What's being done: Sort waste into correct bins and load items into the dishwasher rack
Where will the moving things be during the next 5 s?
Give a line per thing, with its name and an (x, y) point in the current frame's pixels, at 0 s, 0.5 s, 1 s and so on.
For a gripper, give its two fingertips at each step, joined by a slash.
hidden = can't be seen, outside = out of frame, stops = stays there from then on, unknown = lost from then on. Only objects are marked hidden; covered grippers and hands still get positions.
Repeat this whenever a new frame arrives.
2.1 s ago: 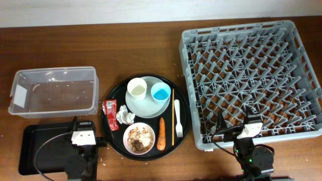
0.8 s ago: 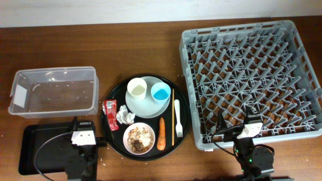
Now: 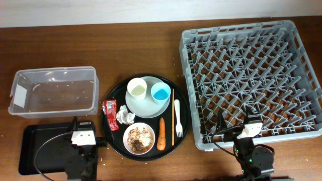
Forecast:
robot's left gripper: (77, 116)/(105, 115) (77, 116)/(105, 115) (77, 116)/(105, 115) (92, 116)/(119, 122) (90, 107)/(118, 113) (92, 116)/(102, 114) (98, 119)/(111, 116) (105, 119)/(119, 117) (105, 120)/(118, 118) (110, 120)/(110, 120) (85, 80)/(85, 80)

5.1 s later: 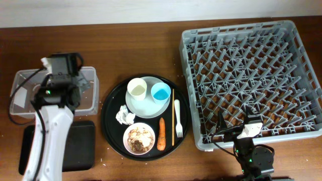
crumpled white napkin: (125, 116) (125, 116) (125, 116) (125, 116) hidden hidden hidden hidden hidden hidden (75, 94)
robot's left gripper: (70, 82)/(70, 82) (44, 102)/(56, 89) (55, 100)/(72, 83) (108, 116)/(128, 111) (118, 116)/(135, 114) (122, 118)/(137, 116) (125, 118)/(134, 117) (123, 101)/(123, 101) (69, 77)/(69, 77) (62, 87)/(79, 78) (78, 107)/(100, 93)

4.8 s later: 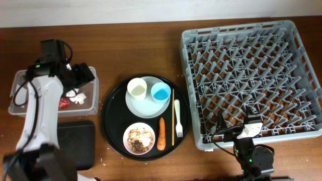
robot's left gripper: (68, 90)/(90, 77) (120, 113)/(130, 112) (148, 136)/(155, 137) (150, 137)/(155, 138) (150, 136)/(155, 136) (149, 135)/(157, 135) (148, 138)/(156, 137) (149, 138)/(156, 138) (152, 139)/(159, 139) (150, 139)/(157, 140) (152, 140)/(155, 140)

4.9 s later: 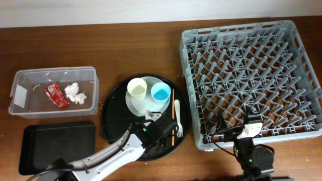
pink bowl: hidden (137, 138) (137, 138) (135, 137) (136, 130) (123, 120) (87, 124) (57, 130) (48, 139) (51, 135) (55, 134)
rice and food scraps: hidden hidden hidden hidden (136, 130) (123, 121) (88, 125) (57, 131) (47, 140) (49, 138) (52, 139)
robot's left gripper: (152, 140)/(155, 140) (150, 139)/(152, 139) (149, 139)/(151, 139) (149, 139)/(149, 139) (152, 134)/(152, 134) (140, 124)/(140, 124) (104, 116)/(104, 116) (68, 118)/(68, 118) (54, 124)/(54, 124) (53, 124)/(53, 124) (56, 126)/(56, 126)

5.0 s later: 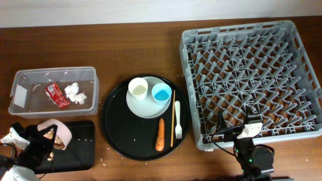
pink bowl: (55, 134) (60, 127) (60, 127) (59, 127) (59, 124) (60, 121) (82, 113) (119, 120) (127, 126) (128, 129) (128, 129)
rice and food scraps: (52, 139) (59, 147) (64, 149) stops
robot's left gripper: (56, 126)/(56, 126) (62, 122)/(62, 122) (60, 124)/(60, 124) (57, 123)/(57, 123) (59, 123)/(59, 123) (54, 121)/(54, 121) (91, 106)/(91, 106) (133, 118)/(133, 118) (142, 127)/(142, 127) (136, 123)/(145, 124) (162, 123)/(187, 132)

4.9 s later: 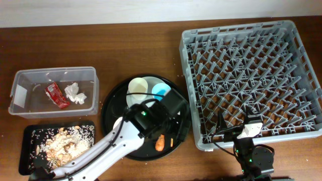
carrot: (160, 135) (160, 135) (160, 135) (160, 135) (103, 119) (77, 136) (57, 150) hidden hidden hidden hidden
robot's left gripper: (160, 120)/(185, 129) (159, 137)/(171, 139) (155, 139)/(165, 141) (157, 140)/(163, 141) (109, 118)/(115, 116) (56, 143)/(58, 137) (59, 147)/(64, 126) (90, 122)/(103, 114) (120, 96)/(135, 93) (126, 93)/(133, 90) (130, 78)/(130, 78)
robot's right gripper: (220, 111)/(245, 108) (220, 111)/(245, 108) (220, 111)/(245, 108) (220, 111)/(245, 108) (220, 111)/(245, 108) (220, 111)/(245, 108) (220, 111)/(245, 108) (220, 111)/(245, 108) (219, 112)/(243, 108) (216, 112)/(239, 109) (215, 114)/(238, 109)

